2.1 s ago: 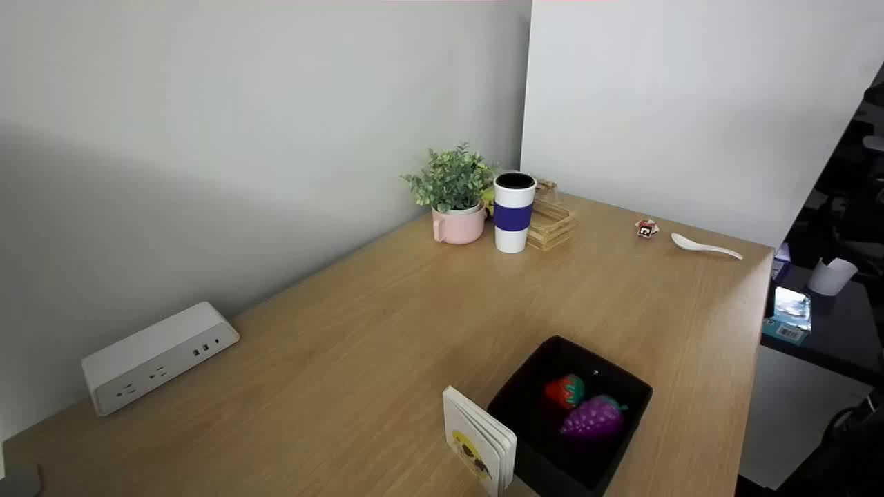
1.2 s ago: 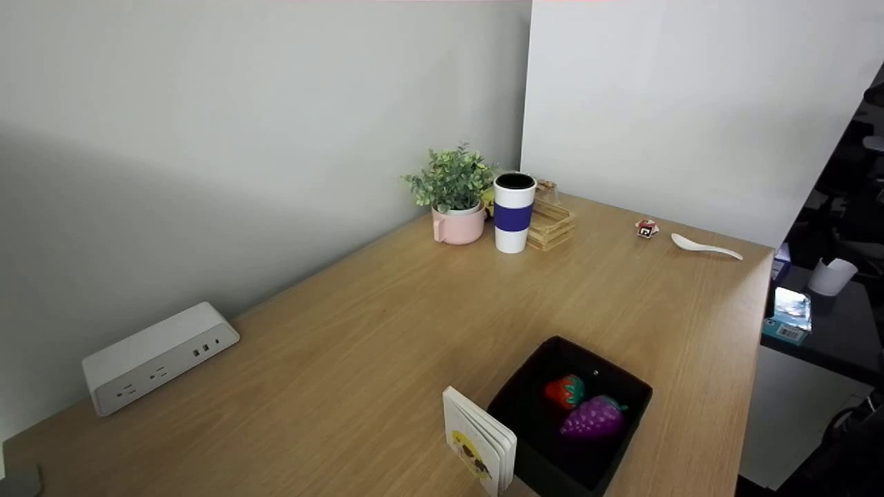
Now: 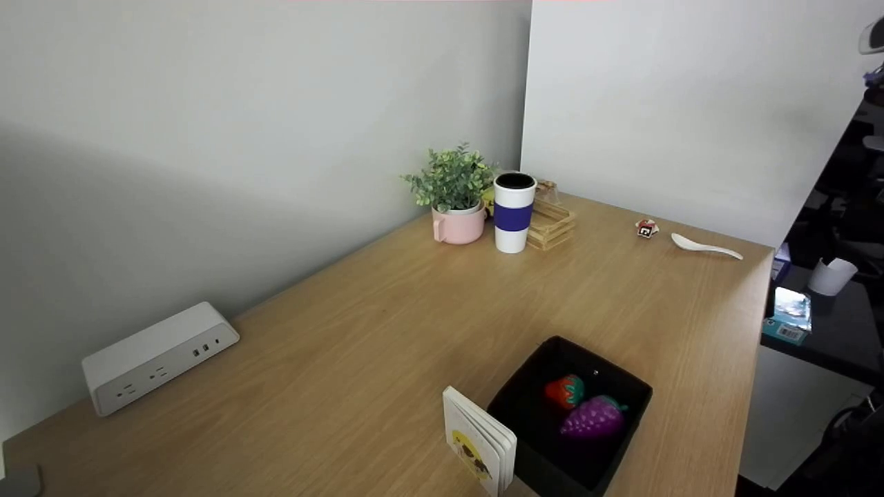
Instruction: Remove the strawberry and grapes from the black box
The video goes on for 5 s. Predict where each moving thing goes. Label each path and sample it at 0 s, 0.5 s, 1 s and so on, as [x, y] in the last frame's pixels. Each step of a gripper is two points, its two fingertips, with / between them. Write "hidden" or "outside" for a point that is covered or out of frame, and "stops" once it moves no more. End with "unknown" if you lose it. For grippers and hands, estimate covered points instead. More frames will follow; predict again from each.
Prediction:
gripper: outside outside [856, 259]/[868, 293] [805, 323]/[860, 377] [800, 346]/[846, 389] [813, 315]/[878, 375] [776, 247]/[842, 310] [705, 255]/[746, 314] [697, 260]/[735, 318] [648, 279]/[675, 331] [604, 321]/[632, 367]

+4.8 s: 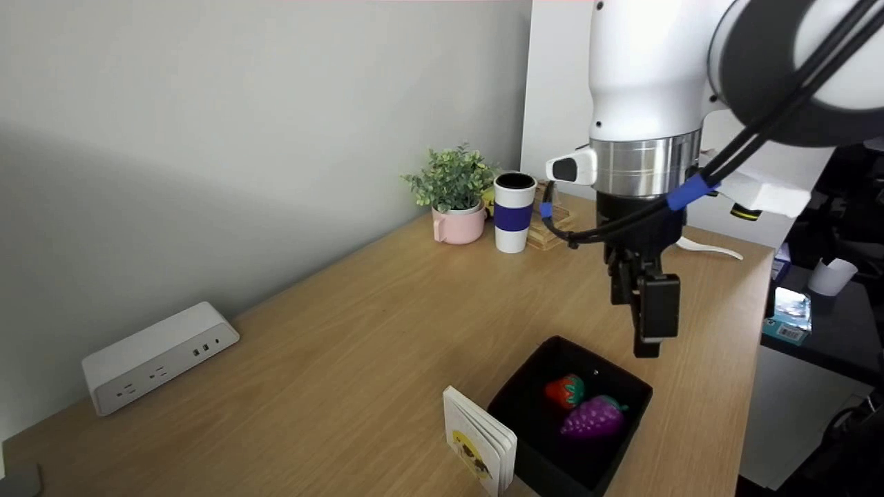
gripper: [620, 303]/[645, 351] [592, 337]/[622, 381] [588, 338]/[616, 382] [569, 347]/[592, 392] [553, 363]/[570, 411] [558, 369]/[564, 420] [567, 366]/[560, 419] [590, 361]/[579, 413] [590, 356]/[579, 407] [572, 352]/[560, 403] [569, 352]/[558, 400]

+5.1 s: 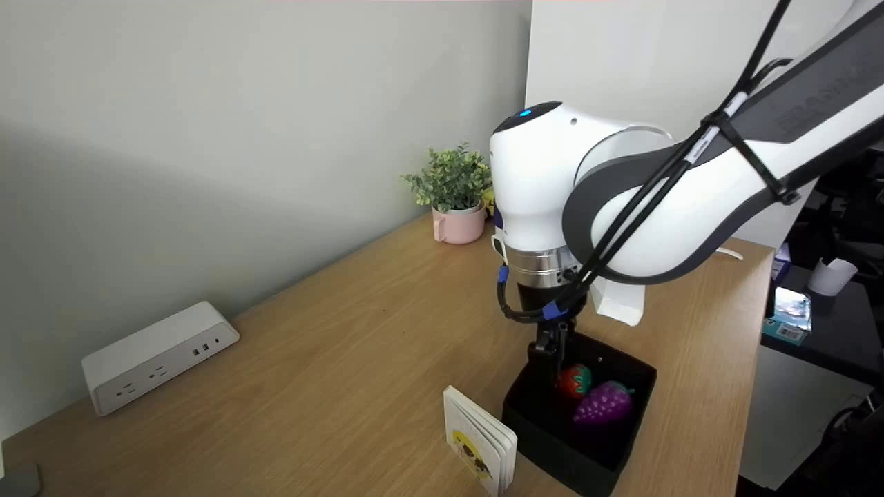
gripper: [567, 350]/[555, 397] [560, 360]/[552, 395] [552, 370]/[550, 380] [550, 374]/[550, 375] [552, 364]/[546, 389] [567, 353]/[557, 401] [584, 363]/[575, 416] [590, 366]/[581, 420] [590, 364]/[580, 417] [590, 357]/[580, 408] [589, 357]/[578, 405]

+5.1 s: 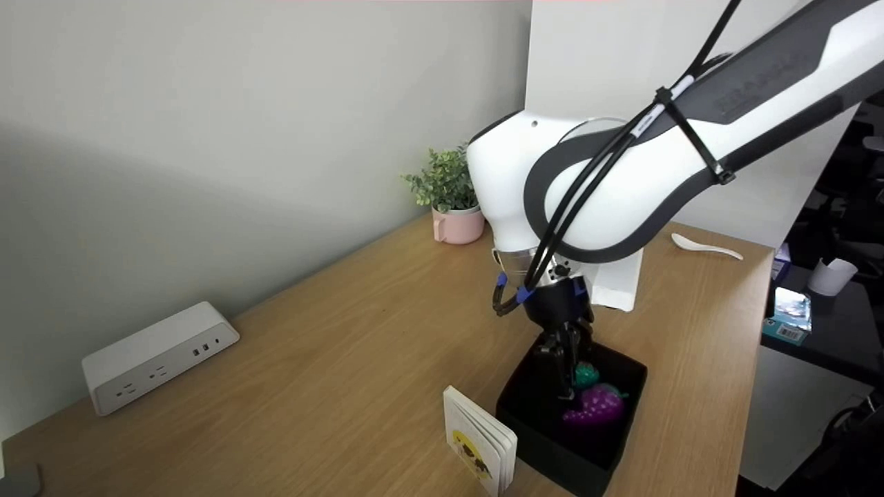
red toy strawberry: [580, 374] [576, 370] [568, 376] [567, 377] [566, 382] [565, 382] [562, 378] [557, 363] [560, 340] [577, 317] [595, 314]
gripper: [587, 361]/[576, 407] [578, 366]/[565, 409] [570, 363]/[557, 405] [568, 364]/[556, 402] [564, 370]/[558, 389] [564, 371]/[559, 387] [561, 370]/[556, 386] [552, 349]/[547, 368] [555, 323]/[549, 343] [570, 302]/[561, 320] [602, 297]/[592, 312]

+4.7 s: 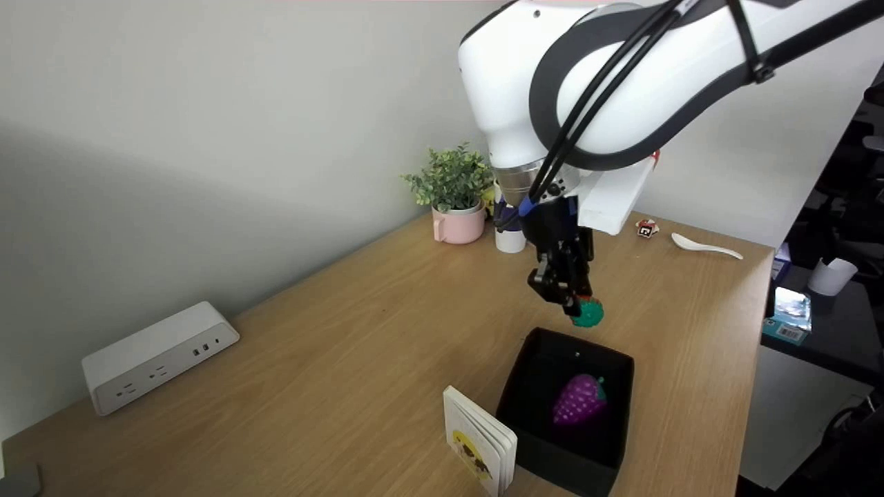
red toy strawberry: [584, 309] [600, 317] [603, 329] [608, 338] [613, 341] [612, 344] [611, 348] [610, 351] [608, 352] [601, 350] [607, 353]
gripper: [582, 297]/[573, 314] [602, 303]/[592, 317] [601, 320]/[592, 333] [605, 327]/[597, 340] [611, 328]/[603, 341] [613, 329]/[605, 342] [613, 330]/[606, 341] [615, 324]/[602, 344] [617, 314]/[596, 346] [609, 313]/[588, 350] [602, 310]/[582, 353]

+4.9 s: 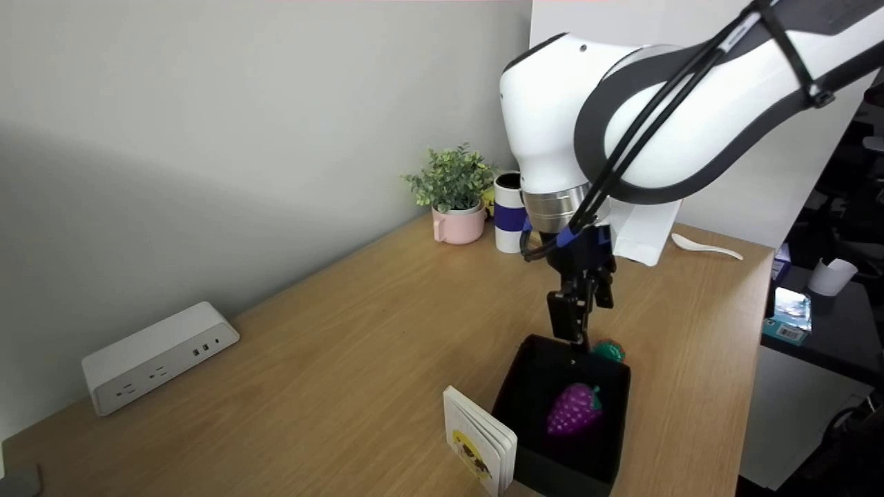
purple toy grapes: [575, 409] [575, 409] [575, 409] [575, 409] [575, 409] [575, 409] [581, 409] [580, 405] [574, 389] [566, 364] [569, 346]
gripper: [603, 308]/[583, 351] [594, 324]/[579, 372] [584, 347]/[578, 401] [577, 374]/[575, 430] [573, 377]/[570, 432] [570, 381]/[568, 435] [570, 399]/[569, 424] [569, 397]/[568, 421] [560, 383]/[558, 408] [551, 353]/[548, 377] [554, 337]/[550, 359]

